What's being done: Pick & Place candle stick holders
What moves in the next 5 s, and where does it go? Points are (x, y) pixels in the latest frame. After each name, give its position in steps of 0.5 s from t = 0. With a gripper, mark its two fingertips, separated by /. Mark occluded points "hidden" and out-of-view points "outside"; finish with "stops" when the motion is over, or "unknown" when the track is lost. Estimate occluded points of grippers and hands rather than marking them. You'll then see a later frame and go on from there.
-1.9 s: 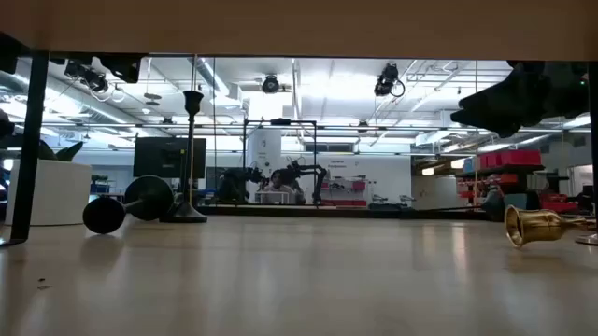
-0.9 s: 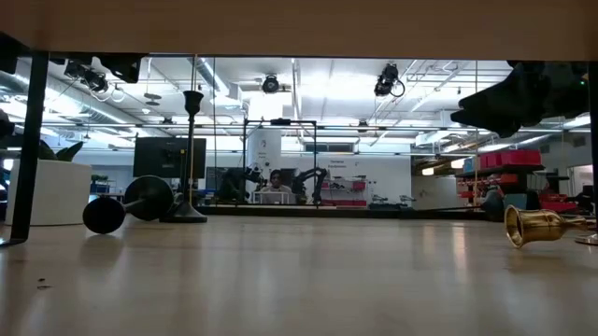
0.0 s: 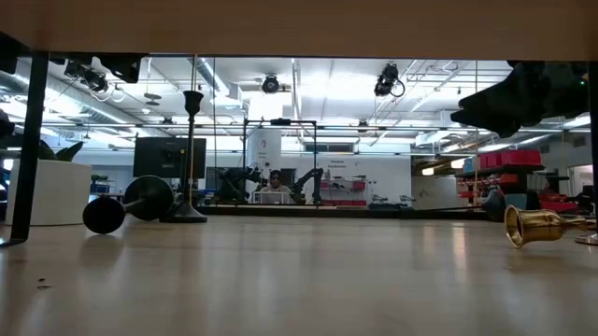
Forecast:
right gripper: (450, 117)/(459, 103) (449, 100)/(453, 84) (460, 45)/(466, 29) (481, 23)/(490, 9) (493, 29)/(514, 13) (523, 23)/(551, 9) outside outside outside outside outside

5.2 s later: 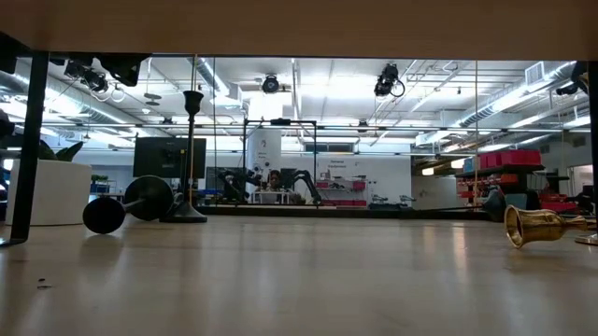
gold candlestick holder: (596, 182) (596, 182) (596, 182) (596, 182) (596, 181) (596, 177) (583, 146) (510, 35) (447, 5) hidden hidden
left gripper: (153, 54)/(148, 45) (154, 54)/(148, 45) (155, 55)/(149, 46) (155, 55)/(149, 46) (155, 55)/(149, 46) (155, 55)/(149, 46) (155, 55)/(149, 46) (155, 55)/(149, 46) (156, 55)/(151, 46) (163, 57)/(158, 49) (169, 59)/(164, 51)
right gripper: outside outside (589, 154)/(596, 154) (581, 151)/(596, 151) (581, 151)/(596, 152) (581, 147)/(596, 149) (562, 127)/(583, 127) (520, 19)/(536, 19) outside outside outside

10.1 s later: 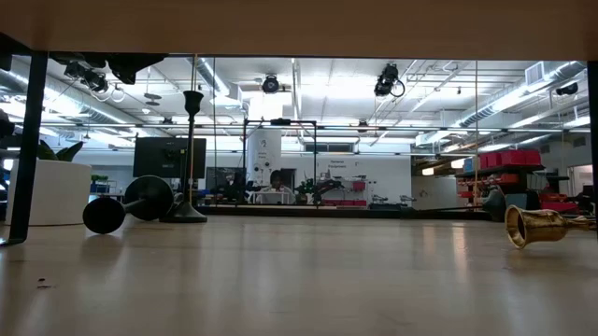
right gripper: outside outside outside outside outside outside outside (577, 138)/(596, 149) (570, 147)/(596, 163) (580, 174)/(596, 185) (589, 193)/(596, 200)

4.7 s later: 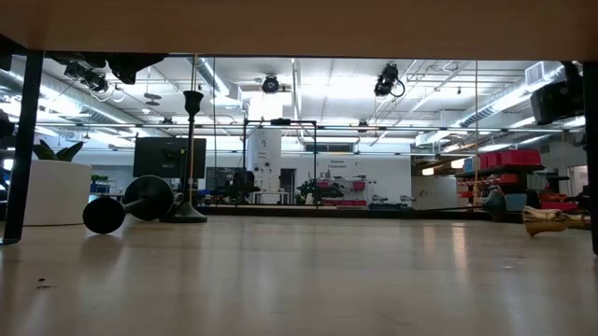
gold candlestick holder: (592, 221) (592, 221) (591, 222) (589, 222) (583, 208) (546, 126) hidden hidden hidden hidden hidden
right gripper: (589, 191)/(596, 198) (589, 194)/(596, 201) (589, 205)/(596, 210) (589, 215)/(596, 220) (586, 204)/(596, 209) (546, 122)/(558, 128) outside outside outside outside outside

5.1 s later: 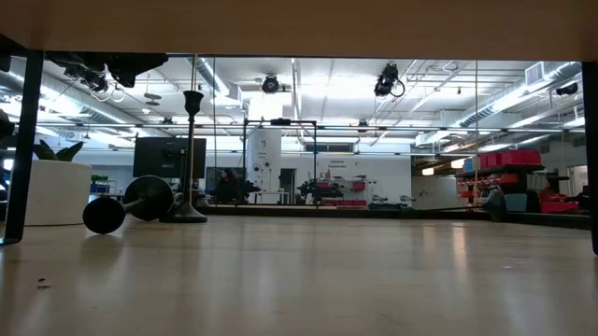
wooden shelf with black legs: (298, 56) (298, 56) (308, 55) stops
left gripper: (169, 57)/(163, 49) (169, 57)/(163, 49) (169, 57)/(163, 49) (169, 57)/(163, 49) (169, 57)/(163, 49) (169, 57)/(163, 49) (169, 57)/(163, 49) (169, 57)/(163, 49) (162, 43)/(157, 35) (146, 21)/(139, 14) outside

